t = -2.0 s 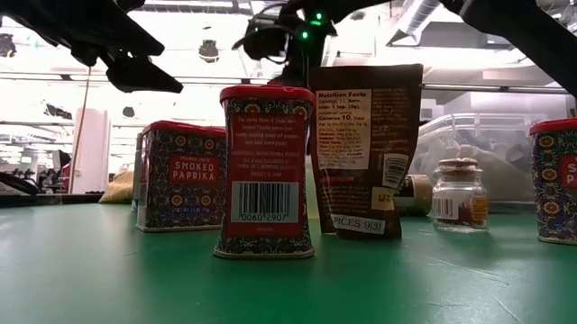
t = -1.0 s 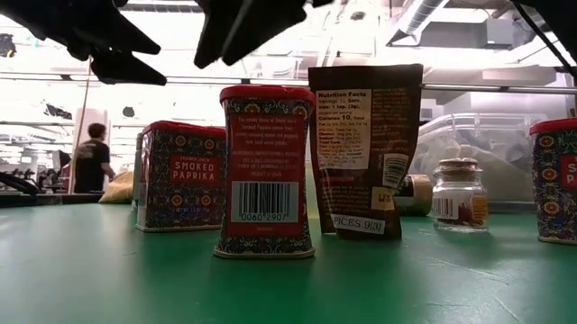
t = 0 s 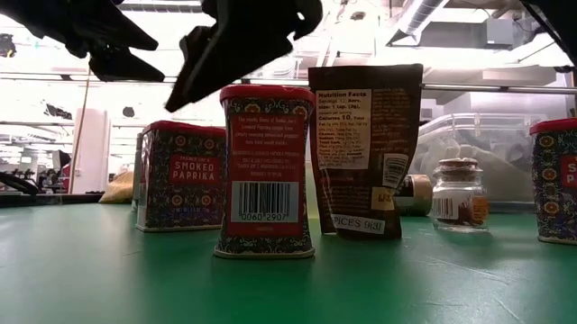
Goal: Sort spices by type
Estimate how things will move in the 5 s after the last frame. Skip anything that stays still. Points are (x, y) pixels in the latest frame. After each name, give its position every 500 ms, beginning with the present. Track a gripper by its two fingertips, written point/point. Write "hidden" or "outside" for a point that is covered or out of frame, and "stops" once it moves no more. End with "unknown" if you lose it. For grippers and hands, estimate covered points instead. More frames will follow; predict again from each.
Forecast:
red smoked paprika tin: (185, 176) (187, 176) (188, 176) (204, 131) (214, 104) hidden hidden hidden hidden hidden hidden
brown spice pouch: (363, 150) (372, 151) (380, 151) stops
robot's left gripper: (164, 75)/(159, 48) (164, 76)/(158, 48) (163, 78)/(157, 51) (161, 81)/(156, 54) (159, 80)/(152, 48) (156, 85)/(149, 53) (156, 85)/(150, 53) (155, 86)/(149, 55) (154, 88)/(148, 57) (156, 85)/(152, 60) (162, 72)/(156, 47)
robot's right gripper: (189, 96)/(167, 108) (193, 125)/(173, 130) (193, 159)/(178, 157) (190, 76)/(177, 85) (233, 112)/(232, 112) (264, 131)/(250, 123) (271, 163)/(250, 156) (273, 168)/(250, 160) (271, 140)/(251, 131) (316, 117)/(306, 117) (320, 79)/(309, 90)

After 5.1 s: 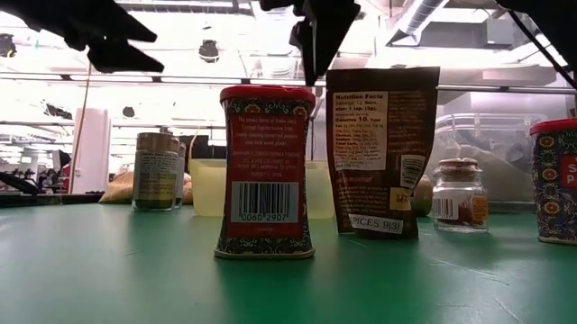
robot's left gripper: (164, 64)/(158, 38) (164, 62)/(154, 33) (163, 61)/(150, 30) (163, 61)/(150, 30) (163, 62)/(150, 31) (165, 56)/(154, 21) (170, 64)/(163, 29) (168, 70)/(162, 34) (168, 72)/(163, 37) (169, 74)/(163, 41) (168, 76)/(162, 44)
robot's right gripper: (321, 75)/(311, 87) (344, 114)/(342, 124) (355, 155)/(358, 162) (350, 197)/(353, 199) (365, 205)/(366, 205) (360, 123)/(363, 129) (304, 133)/(309, 134) (304, 169)/(309, 169) (305, 176)/(311, 177) (301, 167)/(308, 168) (309, 102)/(309, 107)

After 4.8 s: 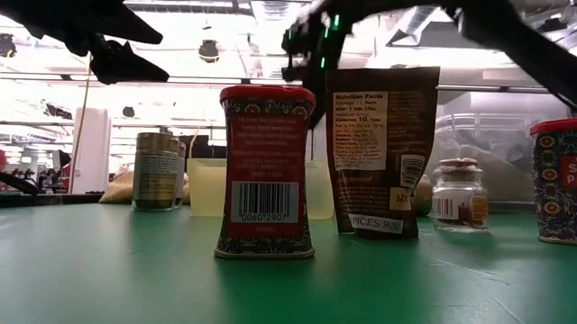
brown spice pouch: (380, 151) (380, 151) (380, 151) (380, 150) (380, 150) (379, 151) (332, 108) (279, 91) hidden hidden hidden
robot's left gripper: (169, 75)/(163, 42) (168, 69)/(161, 35) (170, 61)/(161, 28) (174, 46)/(164, 14) (174, 43)/(167, 12) (172, 39)/(165, 4) (171, 39)/(165, 3) (177, 46)/(172, 10) (176, 56)/(172, 19) (174, 59)/(168, 23) (168, 68)/(162, 37)
robot's right gripper: (304, 127)/(309, 129) (324, 86)/(320, 95) (378, 80)/(363, 99) (386, 56)/(371, 80) (372, 36)/(359, 67) (383, 109)/(371, 120) (367, 82)/(366, 83) (274, 67)/(274, 67) (264, 122)/(264, 122) (260, 132)/(257, 131) (269, 73)/(259, 77)

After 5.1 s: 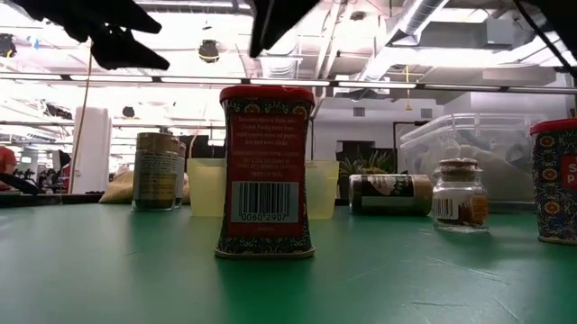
red smoked paprika tin: (572, 181) (572, 181) (572, 181) (572, 181) (572, 181) (572, 181) (572, 181) (572, 181) (499, 141) (409, 91) (354, 103)
robot's left gripper: (169, 62)/(162, 30) (168, 58)/(160, 26) (164, 56)/(156, 22) (166, 50)/(156, 17) (167, 43)/(157, 9) (167, 42)/(157, 9) (167, 42)/(157, 10) (167, 35)/(156, 3) (166, 35)/(156, 2) (169, 56)/(163, 24) (166, 66)/(161, 30)
robot's right gripper: (265, 49)/(251, 58) (286, 6)/(246, 23) (378, 45)/(341, 67) (477, 86)/(445, 109) (552, 103)/(538, 118) outside/(562, 130) (570, 97)/(556, 134) outside outside (421, 113)/(403, 109) (317, 113)/(302, 100)

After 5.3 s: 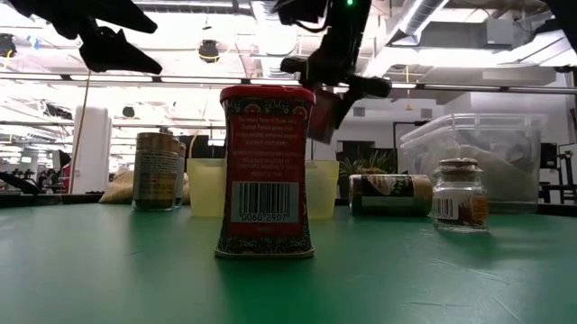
red smoked paprika tin: (321, 110) (328, 142) (312, 154) (310, 167) hidden hidden hidden hidden hidden hidden hidden
robot's left gripper: (162, 68)/(158, 32) (162, 68)/(160, 32) (161, 69)/(160, 31) (163, 73)/(162, 40) (163, 73)/(162, 40) (163, 73)/(163, 40) (163, 75)/(163, 47) (174, 64)/(175, 43) (179, 52)/(181, 31) (179, 54)/(180, 29) (176, 60)/(179, 35)
robot's right gripper: (334, 130)/(312, 123) (339, 156)/(316, 153) (323, 156)/(300, 151) (325, 166)/(302, 161) (327, 185)/(303, 179) (320, 173)/(288, 162) (325, 143)/(296, 133) (328, 118)/(298, 118) (326, 67)/(264, 58) (324, 71)/(243, 48) (312, 98)/(231, 73)

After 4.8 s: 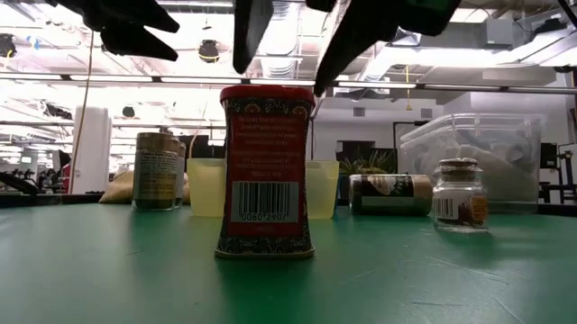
red smoked paprika tin: (266, 172) (264, 172) (257, 172) (256, 172) (266, 172) (284, 172) (291, 172) (294, 172) (295, 172) (298, 172) (316, 172)
robot's left gripper: (178, 55)/(180, 31) (175, 60)/(177, 35) (175, 61)/(178, 35) (175, 66)/(176, 39) stops
robot's right gripper: (315, 87)/(236, 63) (317, 107)/(235, 82) (306, 132)/(224, 104) (292, 139)/(215, 111) (319, 158)/(245, 139) (330, 157)/(251, 137) (345, 158)/(275, 145) (375, 148)/(293, 138) (367, 122)/(248, 91) (379, 165)/(248, 138) (374, 170)/(267, 150)

